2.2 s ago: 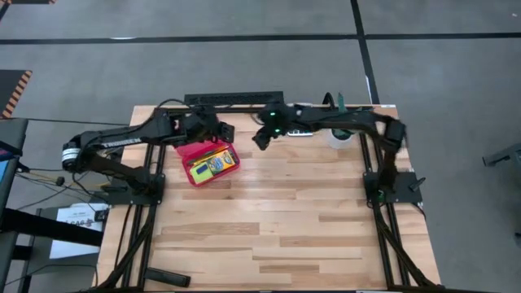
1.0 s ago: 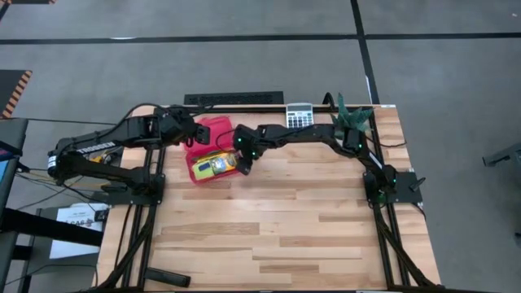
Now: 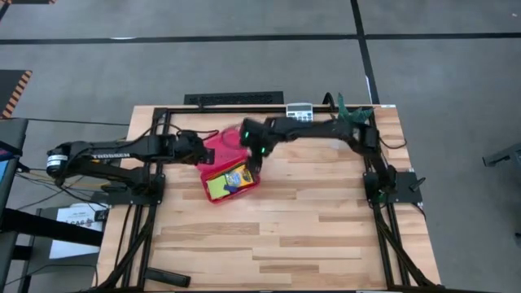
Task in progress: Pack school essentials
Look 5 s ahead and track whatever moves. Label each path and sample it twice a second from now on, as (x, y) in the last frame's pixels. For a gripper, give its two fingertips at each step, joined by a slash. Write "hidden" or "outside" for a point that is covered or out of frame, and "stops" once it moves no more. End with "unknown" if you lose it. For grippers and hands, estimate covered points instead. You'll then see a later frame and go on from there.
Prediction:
pink plastic pencil box: (227, 165) (225, 166) (225, 166) (225, 166) (225, 166) (225, 166) (225, 166) (225, 166) (231, 172) (237, 178) (243, 178)
robot's left gripper: (201, 155)/(209, 155) (208, 176)/(209, 176) (211, 187)/(211, 187) (220, 176)/(220, 176) (190, 154)/(190, 154) (195, 142)/(195, 142) (198, 128)/(198, 128) (202, 134)/(202, 134) (214, 141)/(214, 141) (226, 147)/(226, 147) (234, 143)/(234, 143)
robot's right gripper: (248, 165)/(252, 156) (248, 131)/(253, 127) (251, 113)/(252, 112) (250, 130)/(250, 130) (244, 158)/(244, 158) (246, 172)/(246, 172) (243, 178)/(243, 178) (244, 178)/(244, 178) (244, 178)/(244, 178) (247, 176)/(247, 176) (249, 173)/(249, 173)

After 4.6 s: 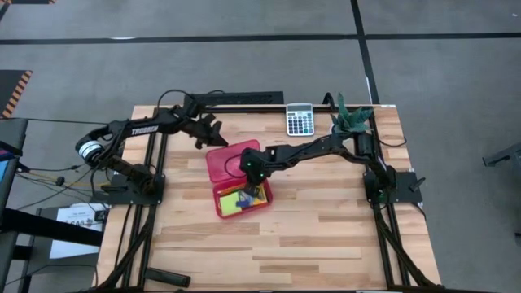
pink plastic pencil box: (239, 179) (244, 178) (249, 177) (254, 176) (255, 182) (250, 177) (247, 177) (252, 178) stops
robot's left gripper: (228, 147)/(228, 147) (235, 142)/(235, 142) (238, 145)/(238, 145) (242, 152)/(242, 152) (250, 171)/(250, 171) (250, 185)/(250, 185) (249, 194)/(249, 194) (250, 177)/(250, 177) (224, 140)/(224, 140) (189, 145)/(189, 145) (198, 159)/(198, 159)
robot's right gripper: (247, 176)/(247, 176) (247, 172)/(247, 172) (251, 162)/(251, 162) (283, 177)/(283, 177) (291, 179)/(291, 179) (274, 164)/(274, 164) (265, 180)/(265, 180) (266, 177)/(266, 177) (296, 136)/(296, 136) (335, 129)/(335, 129) (330, 146)/(330, 146)

